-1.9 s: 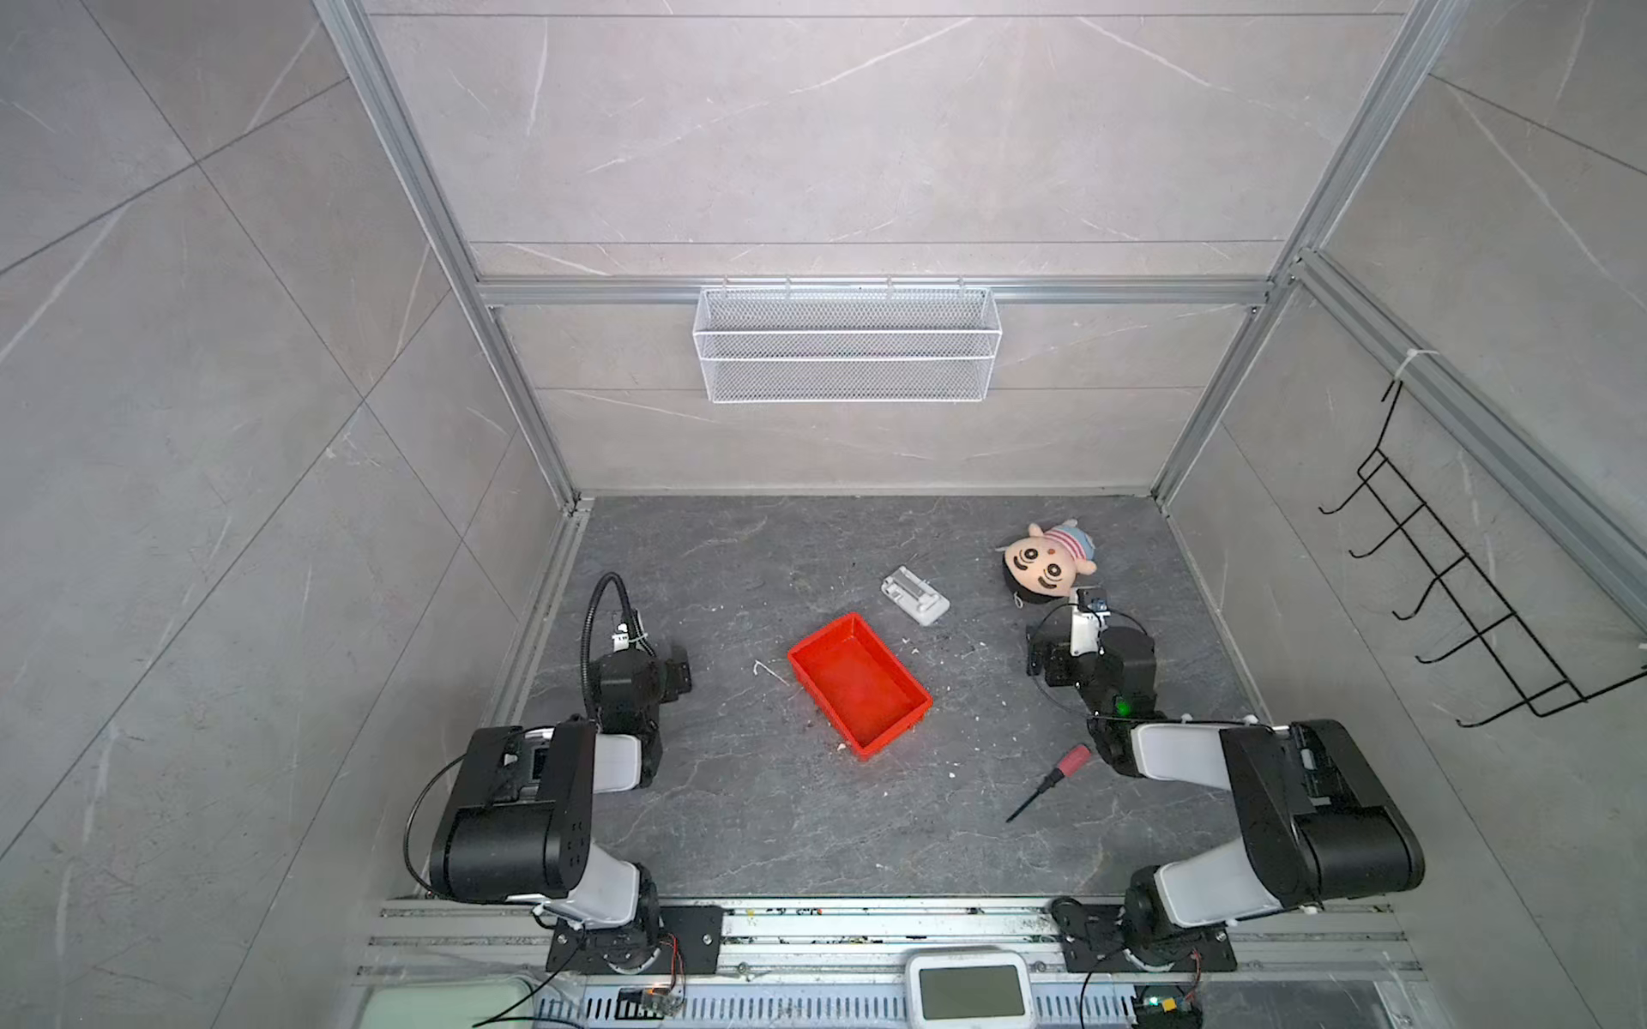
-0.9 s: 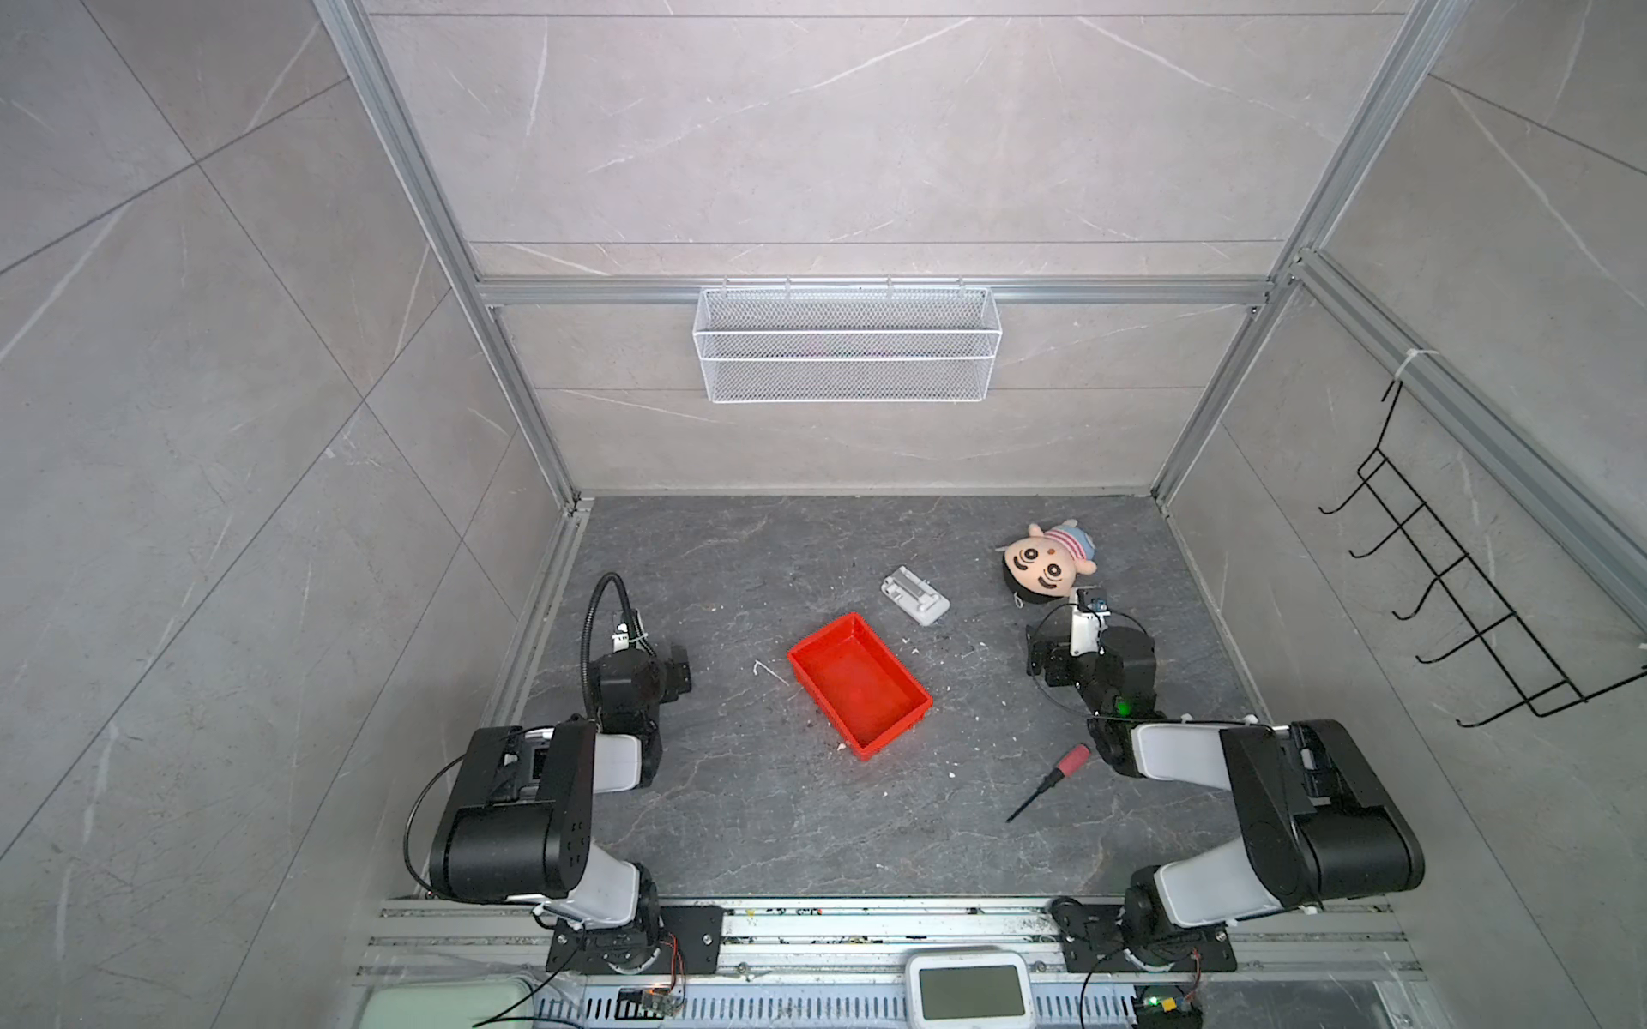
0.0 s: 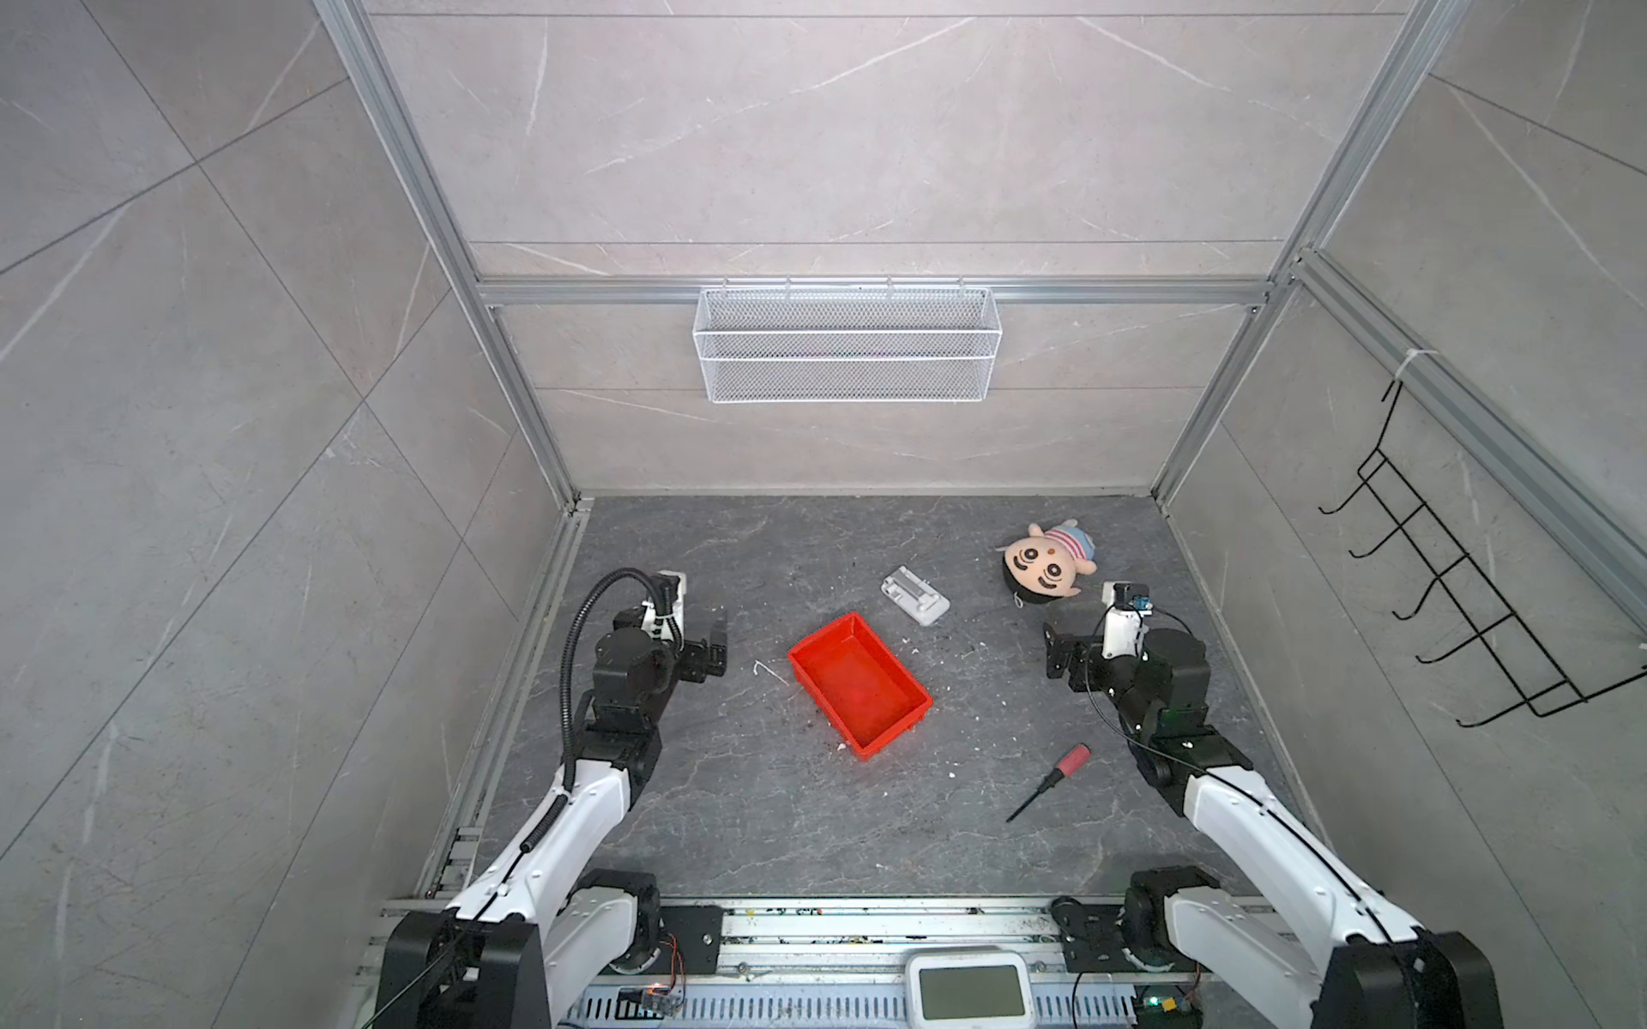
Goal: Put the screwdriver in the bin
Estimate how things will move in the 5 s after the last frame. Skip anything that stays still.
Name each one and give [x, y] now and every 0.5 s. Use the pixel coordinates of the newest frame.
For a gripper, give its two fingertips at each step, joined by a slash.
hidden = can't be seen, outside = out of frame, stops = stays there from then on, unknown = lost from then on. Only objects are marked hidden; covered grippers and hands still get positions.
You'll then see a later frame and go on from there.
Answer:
screwdriver with red handle: [1050, 779] [1050, 779] [1050, 779] [1050, 779] [1050, 779] [1050, 779] [1050, 779] [1050, 777] [1039, 742] [1024, 698] [968, 661]
robot's left gripper: [658, 604]/[724, 615] [778, 620]/[827, 666] [860, 650]/[891, 716] [900, 686]/[920, 760] [903, 700]/[921, 774] [902, 700]/[921, 773] [904, 697]/[923, 771] [905, 698]/[923, 772] [907, 689]/[929, 763] [893, 654]/[931, 711] [904, 641]/[933, 670]
robot's right gripper: [1045, 626]/[1108, 624] [1062, 647]/[1125, 655] [1063, 685]/[1123, 715] [1073, 727]/[1123, 773] [1059, 746]/[1105, 785] [1049, 742]/[1084, 775] [1054, 748]/[1079, 771] [1061, 753]/[1072, 764] [1061, 740]/[1072, 750] [1033, 658]/[1046, 662] [951, 618]/[963, 614]

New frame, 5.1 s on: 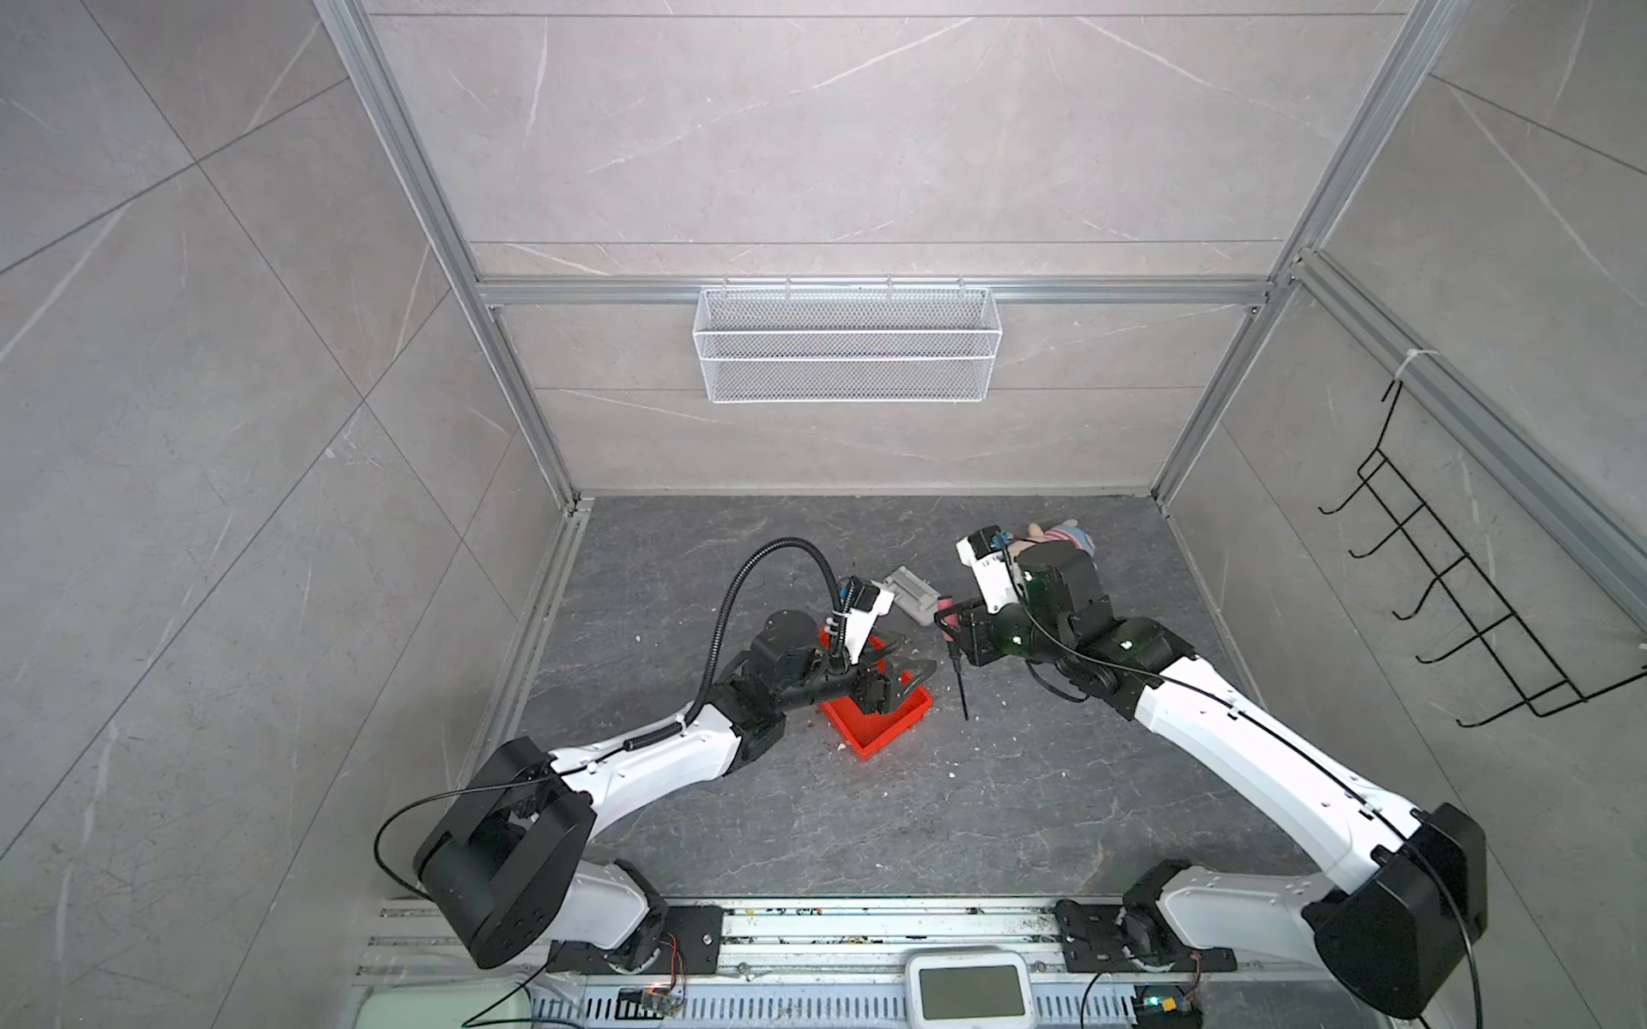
screwdriver with red handle: [955, 653] [929, 651] [926, 648] [897, 641] [868, 634] [866, 653] [859, 671] [855, 682] [848, 691] [840, 699] [834, 705]
robot's left gripper: [907, 642]/[935, 668] [918, 647]/[937, 663] [928, 649]/[931, 652] [922, 642]/[926, 645] [881, 629]/[886, 629] [845, 650]/[851, 647] [835, 681]/[840, 677] [839, 684]/[844, 680] [822, 690]/[849, 669] [799, 639]/[846, 608] [736, 596]/[798, 594]
robot's right gripper: [937, 618]/[949, 613] [912, 616]/[922, 611] [908, 615]/[918, 609] [901, 619]/[926, 605] [913, 628]/[961, 596] [907, 674]/[950, 627] [910, 696]/[949, 641] [913, 699]/[952, 645] [915, 699]/[954, 646] [924, 678]/[972, 628] [944, 648]/[1004, 608]

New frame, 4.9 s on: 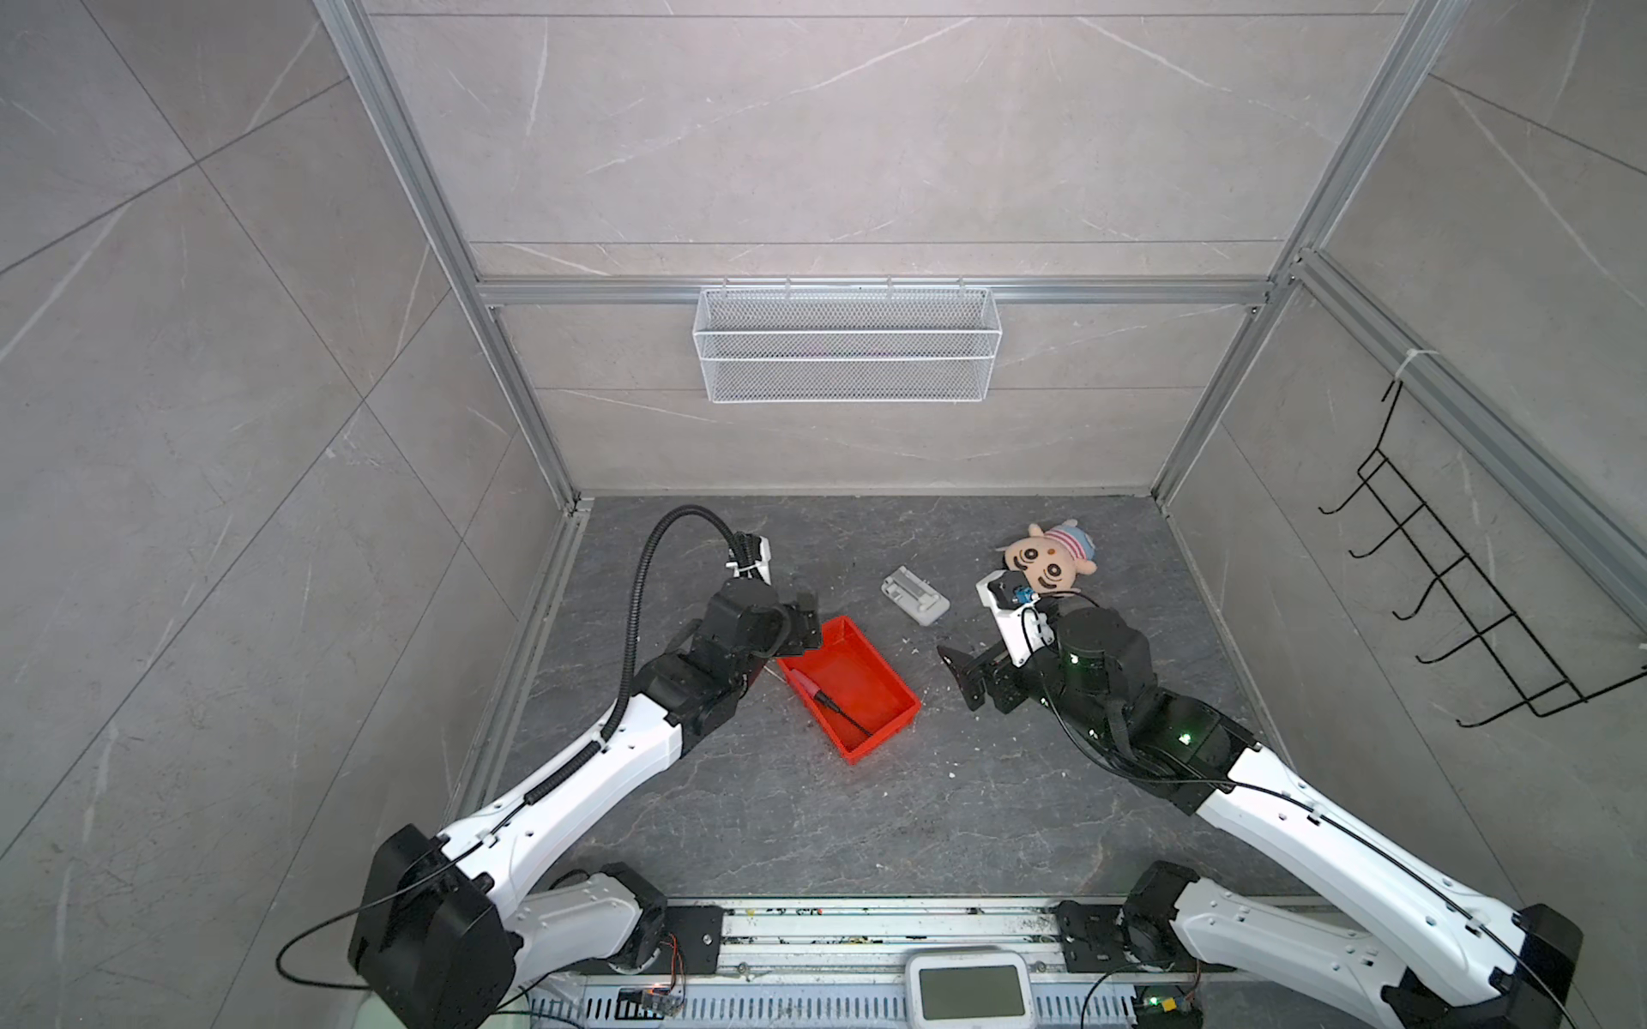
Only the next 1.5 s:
robot's left gripper: [752, 599]/[812, 595] [668, 637]/[732, 643] [625, 667]/[689, 664] [626, 660]/[688, 655]
robot's right gripper: [940, 648]/[1000, 607] [1001, 643]/[1065, 624] [1029, 642]/[1093, 636] [1039, 635]/[1100, 633]

